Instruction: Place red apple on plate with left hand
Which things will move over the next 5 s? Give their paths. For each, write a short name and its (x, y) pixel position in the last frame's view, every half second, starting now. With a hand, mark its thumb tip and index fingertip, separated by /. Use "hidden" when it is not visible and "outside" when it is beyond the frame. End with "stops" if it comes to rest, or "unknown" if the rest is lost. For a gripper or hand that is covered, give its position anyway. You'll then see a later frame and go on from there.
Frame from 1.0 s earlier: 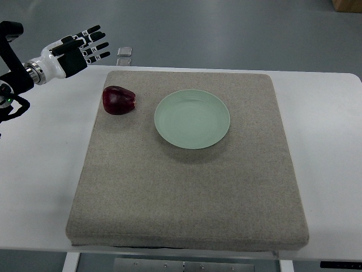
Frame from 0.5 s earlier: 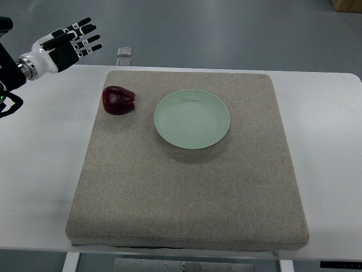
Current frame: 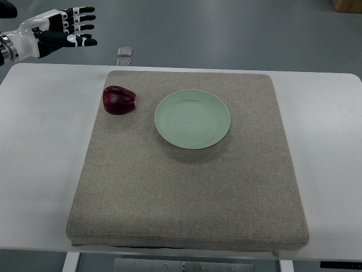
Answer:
dark red apple: (119, 100) (119, 100) (119, 100) (119, 100) (119, 99) (120, 92) (129, 84) (164, 94) (186, 108) stops
black and white robot hand: (97, 42)/(94, 9) (102, 91)/(111, 50) (113, 110)/(126, 73) (110, 114)/(126, 82) (116, 114)/(129, 87) (119, 106)/(132, 81) (128, 98)/(142, 72) (161, 109)/(178, 83) (180, 123)/(199, 99) (181, 126)/(199, 101) (182, 127)/(202, 93)

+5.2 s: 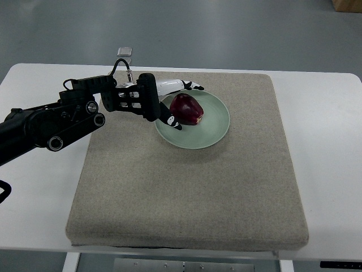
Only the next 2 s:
black and white robot hand: (182, 129)/(204, 89) (176, 71)/(175, 31) (140, 62)/(148, 31) (104, 52)/(122, 31) (83, 46)/(106, 31)

